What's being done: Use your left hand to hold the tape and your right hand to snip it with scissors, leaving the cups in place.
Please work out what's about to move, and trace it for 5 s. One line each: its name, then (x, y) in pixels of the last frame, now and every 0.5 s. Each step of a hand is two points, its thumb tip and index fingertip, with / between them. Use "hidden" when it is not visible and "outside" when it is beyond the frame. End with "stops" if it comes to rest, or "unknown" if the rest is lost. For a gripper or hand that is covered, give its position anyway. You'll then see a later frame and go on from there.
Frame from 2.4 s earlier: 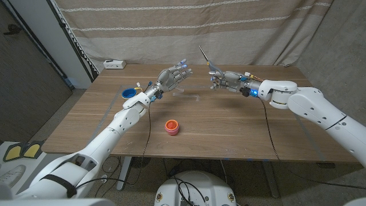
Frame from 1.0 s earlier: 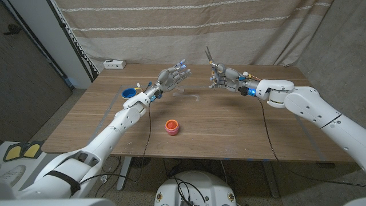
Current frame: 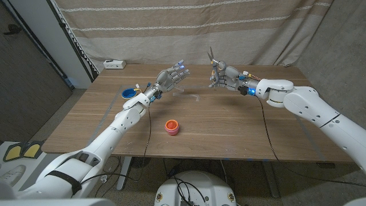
left hand: (182, 68)/(182, 61) (182, 66)/(182, 60) (182, 66)/(182, 59) (182, 66)/(182, 60) (180, 67)/(181, 60) (179, 68)/(180, 60) (177, 69)/(178, 61) (177, 70)/(178, 62) (177, 70)/(178, 63) (176, 71)/(178, 64) (176, 73)/(177, 66)

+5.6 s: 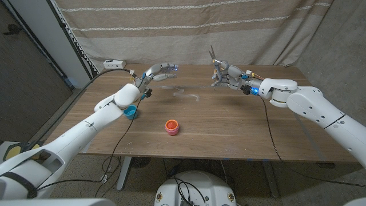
left hand: (176, 76)/(177, 69) (176, 78)/(177, 70) (177, 79)/(178, 72) (176, 81)/(178, 73) (176, 82)/(177, 74) (175, 84)/(177, 75) (176, 86)/(177, 77) (177, 88)/(178, 79) (179, 90)/(179, 81) (179, 92)/(181, 84) (179, 94)/(181, 87)

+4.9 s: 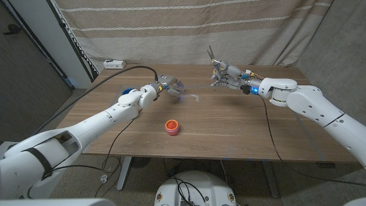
clear tape strip: (182, 93) (182, 93) (182, 93) (182, 93) (182, 93) (182, 94) (183, 95) (184, 96) (184, 92) (185, 89) (185, 86)
left hand: (179, 94)/(181, 86) (179, 95)/(182, 89) (178, 97)/(182, 92) (177, 98)/(182, 93) (178, 98)/(182, 94) (178, 97)/(181, 95) (177, 96)/(180, 96) (178, 94)/(180, 94) (179, 90)/(181, 90) (180, 87)/(182, 87) (180, 83)/(182, 83)

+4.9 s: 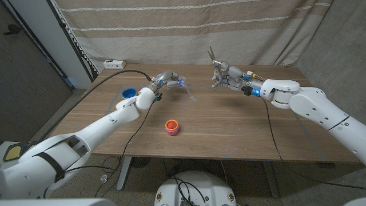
clear tape strip: (185, 87) (185, 84) (186, 82) (188, 79) (189, 77) (191, 76) (193, 75) (194, 74) (197, 72) (198, 69) (198, 67)
left hand: (180, 84)/(182, 84) (182, 80)/(184, 81) (183, 78)/(186, 79) (185, 74)/(188, 75) (187, 73)/(190, 73) (188, 72)/(191, 72) (189, 71)/(192, 70) (190, 70)/(194, 68) (193, 68)/(195, 66) (195, 66)/(196, 62) (196, 66)/(196, 61)

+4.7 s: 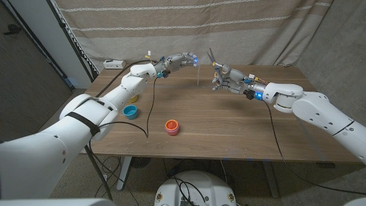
grey-handled scissors: (218, 69) (218, 69) (215, 70) (212, 72) (210, 73) stops
clear tape strip: (198, 68) (198, 67) (201, 66) (202, 65) (203, 65) (202, 66) (202, 67) (204, 65) stops
left hand: (196, 65)/(196, 61) (196, 66)/(196, 61) (198, 65)/(198, 61) (200, 65)/(199, 60) (201, 65)/(200, 59) (201, 65)/(201, 59) (202, 65)/(201, 60) (203, 65)/(202, 60) (204, 66)/(202, 61) stops
right hand: (223, 68)/(214, 81) (223, 68)/(214, 81) (221, 69)/(212, 82) (219, 71)/(209, 84) (217, 72)/(208, 86) (217, 73)/(208, 87) (217, 73)/(208, 87) (217, 73)/(208, 86) (217, 73)/(208, 87) stops

